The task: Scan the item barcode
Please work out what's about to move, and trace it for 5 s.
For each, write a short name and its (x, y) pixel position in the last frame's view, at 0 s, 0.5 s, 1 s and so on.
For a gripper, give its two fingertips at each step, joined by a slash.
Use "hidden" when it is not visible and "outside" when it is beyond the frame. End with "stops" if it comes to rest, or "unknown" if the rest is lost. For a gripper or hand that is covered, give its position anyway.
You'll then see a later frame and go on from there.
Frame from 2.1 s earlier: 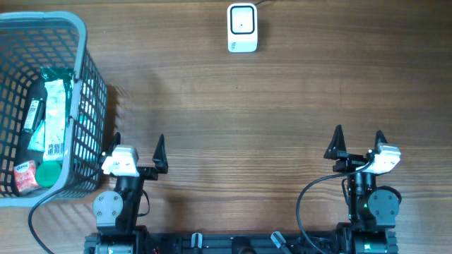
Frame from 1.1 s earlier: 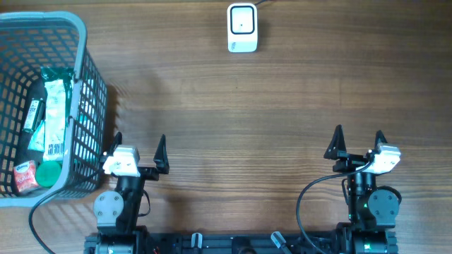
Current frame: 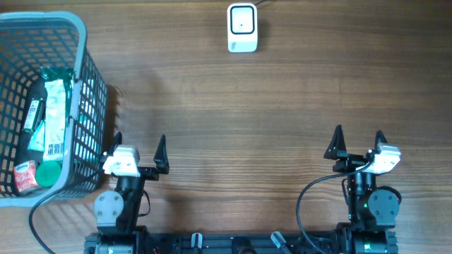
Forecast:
small jar with green lid: (49, 174) (49, 174) (49, 174) hidden (49, 174) (49, 174) (49, 174) hidden (29, 141) (12, 116) (49, 141)
large green and white pouch: (59, 114) (59, 114) (59, 114) hidden (59, 114) (59, 114) (59, 114) (59, 113) (46, 106) (37, 101) (59, 111)
robot's left gripper: (122, 133)/(160, 136) (122, 133)/(160, 136) (118, 109)/(160, 118) (70, 67)/(112, 47) outside (38, 183)/(43, 148) (54, 192)/(58, 159) (55, 182)/(57, 166) outside outside (61, 169)/(69, 146)

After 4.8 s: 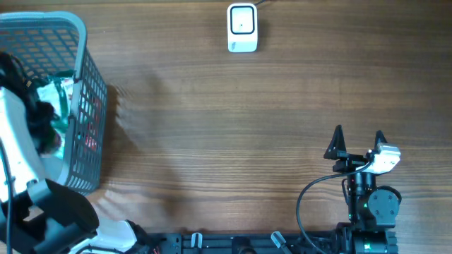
small jar with green lid: (49, 141) hidden (66, 161) hidden hidden (23, 127) (55, 64) (206, 77) (257, 112) (261, 113) (261, 113)
robot's left gripper: (38, 149)/(45, 128) (63, 172)/(71, 144) (24, 188)/(19, 149) (60, 181)/(64, 146) (73, 182)/(78, 163) (43, 157)/(48, 138) (33, 65)/(35, 41) (210, 71)/(231, 62) (247, 116)/(277, 112) (25, 41)/outside (35, 129)/(54, 96)

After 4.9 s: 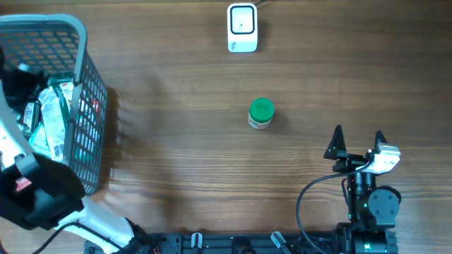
large green and white pouch: (58, 119) (58, 119) (58, 119) (58, 120) (55, 121) (54, 121) (54, 121) (45, 111) (77, 76) (184, 93) (197, 109)
small mint wipes packet: (44, 141) (44, 141) (40, 146) (37, 151) (37, 153) (37, 153) (37, 153) hidden (37, 155) stops
robot's left gripper: (28, 125)/(47, 91) (47, 125)/(69, 97) (73, 121)/(73, 121) (41, 113)/(69, 89) (79, 121)/(79, 121) (49, 116)/(78, 97) (80, 114)/(80, 114) (56, 83)/(56, 83) outside (184, 46)/(185, 46) (201, 83)/(201, 83)

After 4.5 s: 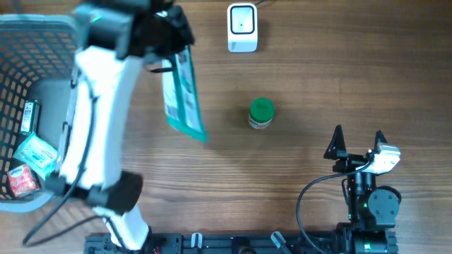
large green and white pouch: (183, 92) (196, 108) (209, 124) (219, 138) stops
small mint wipes packet: (37, 155) (37, 155) (37, 155) (37, 155) (37, 155) (37, 155) (38, 153) (22, 80) (224, 45) (295, 123) (296, 121)
robot's left gripper: (181, 42)/(181, 42) (201, 82)/(201, 82) (166, 64)/(175, 44) outside (37, 165)/(37, 130) (33, 176)/(37, 142) (49, 161)/(53, 149) outside (237, 30)/(250, 24) (294, 107)/(318, 107) (199, 16)/(245, 11)

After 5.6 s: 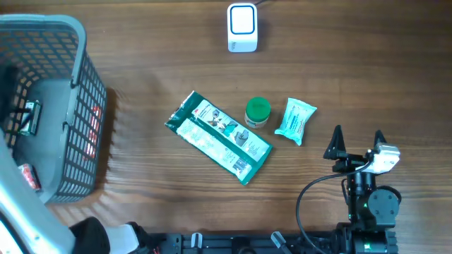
pink tissue pack: (23, 181) hidden hidden (23, 181) hidden hidden hidden hidden (175, 143) stops
robot's left gripper: outside (33, 181)/(42, 145) (14, 176)/(31, 141) (18, 181)/(49, 158) (29, 175)/(29, 175) outside (176, 87)/(177, 87) (159, 140)/(185, 118) (2, 85)/(26, 37) (57, 120)/(36, 91) (91, 137)/(77, 114)

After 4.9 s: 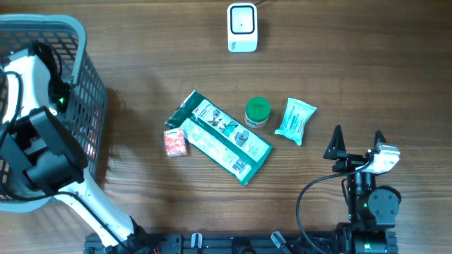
red stick sachet: (93, 132) (89, 129) (86, 128) (60, 109) (49, 61) (173, 92) (225, 102) stops
robot's left gripper: (87, 133)/(71, 111) (79, 130)/(79, 130) (66, 146)/(64, 114) (81, 130)/(81, 129) (44, 61)/(44, 61) (220, 90)/(220, 90) (141, 54)/(178, 33) (6, 133)/(19, 95) (22, 134)/(38, 104) (22, 129)/(36, 99) (32, 139)/(47, 110)

